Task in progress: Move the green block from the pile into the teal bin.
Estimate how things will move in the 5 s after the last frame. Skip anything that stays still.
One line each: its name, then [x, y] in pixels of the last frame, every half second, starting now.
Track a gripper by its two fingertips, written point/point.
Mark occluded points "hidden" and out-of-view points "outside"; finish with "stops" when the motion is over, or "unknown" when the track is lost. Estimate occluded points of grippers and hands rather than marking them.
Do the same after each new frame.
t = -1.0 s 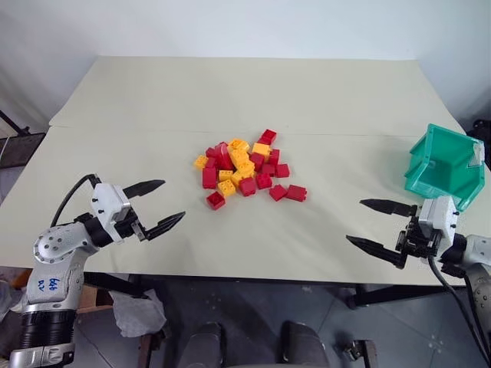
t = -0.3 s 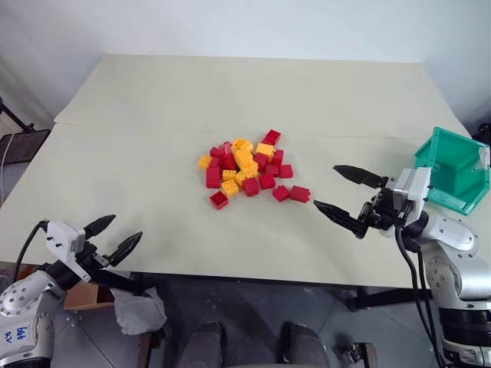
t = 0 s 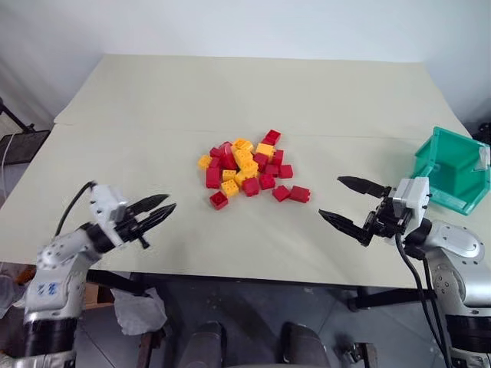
small red block: [216, 153] hidden hidden hidden [186, 148] [188, 148] [191, 149] hidden hidden hidden hidden
small yellow block: [205, 161] hidden hidden hidden [189, 161] [191, 160] [194, 159] hidden hidden hidden hidden
curved red block: [227, 156] [222, 156] [222, 156] [213, 155] [208, 154] [210, 155] [213, 154] hidden hidden hidden hidden
curved yellow block: [242, 156] [237, 156] [234, 142] [232, 143] [230, 143] [232, 143] [235, 143] hidden hidden hidden [233, 145]
left gripper: [170, 195]/[176, 204] [244, 173]/[245, 175] [236, 143]/[236, 146] [231, 171]/[231, 174] [201, 185]/[205, 194] [174, 165]/[183, 187] [206, 144]/[215, 174] [225, 149]/[230, 174] [243, 153]/[245, 174] [242, 155]/[245, 172] [236, 156]/[239, 178]
right gripper: [337, 178]/[318, 210] [346, 179]/[325, 210] [352, 178]/[327, 210] [345, 177]/[321, 209] [343, 177]/[319, 209] [344, 176]/[320, 208] [346, 177]/[322, 208] [350, 180]/[324, 210] [354, 182]/[326, 212] stops

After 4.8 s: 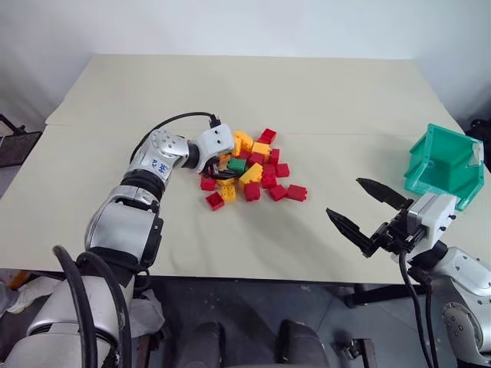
green block: [237, 166] [236, 167] [248, 154] [289, 169] [334, 201] [323, 196] [320, 197] [316, 197] [313, 197] [348, 187] [377, 180]
small red block: hidden hidden hidden [190, 148] [188, 148] [188, 148] [185, 149] stops
small yellow block: hidden hidden hidden [194, 160] [192, 160] [191, 161] [189, 161] stops
curved red block: hidden hidden hidden [213, 154] [211, 154] [210, 154] [208, 155] stops
square yellow block: [226, 180] [223, 174] [224, 175] [222, 175] [220, 175] [219, 175] stops
left gripper: [234, 155]/[239, 175] [238, 157]/[240, 182] [247, 144]/[250, 165] [286, 160]/[288, 178] [339, 188]/[341, 212] [329, 171]/[335, 205] [262, 178]/[271, 211] [195, 184]/[207, 216] [200, 188]/[213, 220] [219, 181]/[232, 213] [220, 176]/[235, 208]
right gripper: [356, 179]/[326, 209] [356, 182]/[325, 211] [371, 184]/[339, 212] [394, 193]/[358, 220] [419, 208]/[376, 232] [416, 207]/[373, 229] [380, 195]/[351, 222] [344, 184]/[328, 215] [319, 186]/[308, 209] [353, 178]/[342, 192] [380, 166]/[371, 176]

